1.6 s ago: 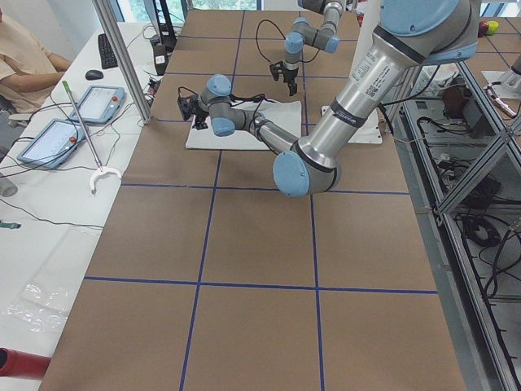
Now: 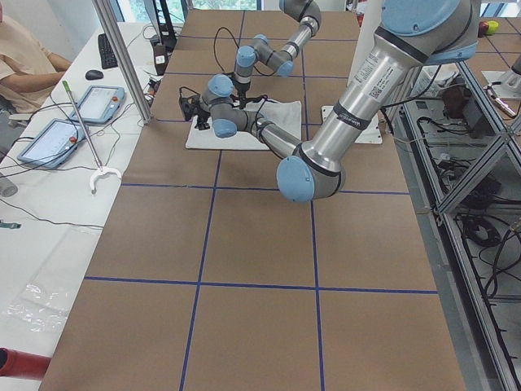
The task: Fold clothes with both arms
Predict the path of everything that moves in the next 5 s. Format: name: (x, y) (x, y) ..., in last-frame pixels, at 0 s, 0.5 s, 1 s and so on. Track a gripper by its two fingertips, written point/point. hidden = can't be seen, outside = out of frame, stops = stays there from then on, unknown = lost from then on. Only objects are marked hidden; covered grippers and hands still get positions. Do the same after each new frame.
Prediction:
robot's left gripper: (197, 128)/(193, 117) (199, 127)/(196, 117) (200, 129)/(197, 119) (200, 129)/(197, 118) (200, 128)/(197, 118) (201, 128)/(197, 117) (200, 128)/(197, 117) (200, 128)/(197, 117) (201, 126)/(198, 115) (223, 124)/(218, 113) (267, 128)/(260, 118)
robot's right gripper: (242, 109)/(240, 96) (245, 98)/(243, 86) (267, 108)/(273, 99) (285, 112)/(295, 107) (287, 113)/(298, 107) (288, 113)/(299, 107) (291, 114)/(300, 108) (293, 111)/(296, 109) (287, 107)/(289, 106) (287, 103)/(288, 102) (293, 102)/(294, 101)

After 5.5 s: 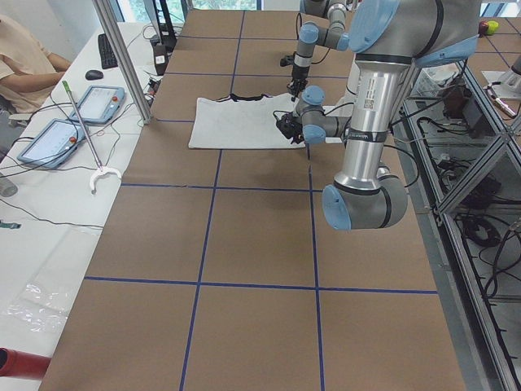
robot's left gripper: (291, 142)/(283, 133) (301, 147)/(292, 138) (304, 148)/(296, 140) (302, 144)/(301, 144) (304, 127)/(304, 127) (301, 102)/(301, 102) (275, 104)/(275, 103) (249, 111)/(249, 111) (241, 120)/(241, 120) (232, 129)/(232, 127) (214, 134)/(211, 126)
robot's right gripper: (293, 102)/(295, 102) (294, 102)/(295, 102) (294, 102)/(295, 102) (293, 102)/(295, 102) (295, 97)/(296, 97) (295, 82)/(297, 82) (271, 79)/(272, 79) (248, 87)/(249, 87) (240, 93)/(241, 93) (235, 95)/(239, 94) (213, 85)/(223, 80)

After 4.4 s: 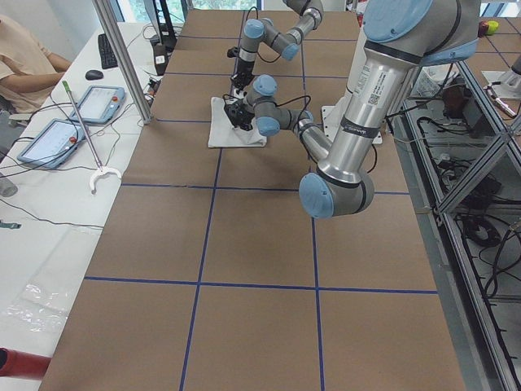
robot's left gripper: (236, 127)/(235, 126) (218, 133)/(214, 126) (209, 136)/(207, 128) (201, 151)/(202, 144) (190, 172)/(194, 164) (176, 199)/(182, 191) (171, 215)/(178, 204) (169, 230)/(180, 216) (168, 234)/(186, 211) stops
robot's right gripper: (238, 95)/(240, 94) (217, 88)/(227, 84) (211, 81)/(221, 74) (217, 62)/(224, 55) (224, 29)/(228, 23) (236, 10)/(235, 4) (242, 5)/outside (242, 3)/outside (241, 6)/outside stops

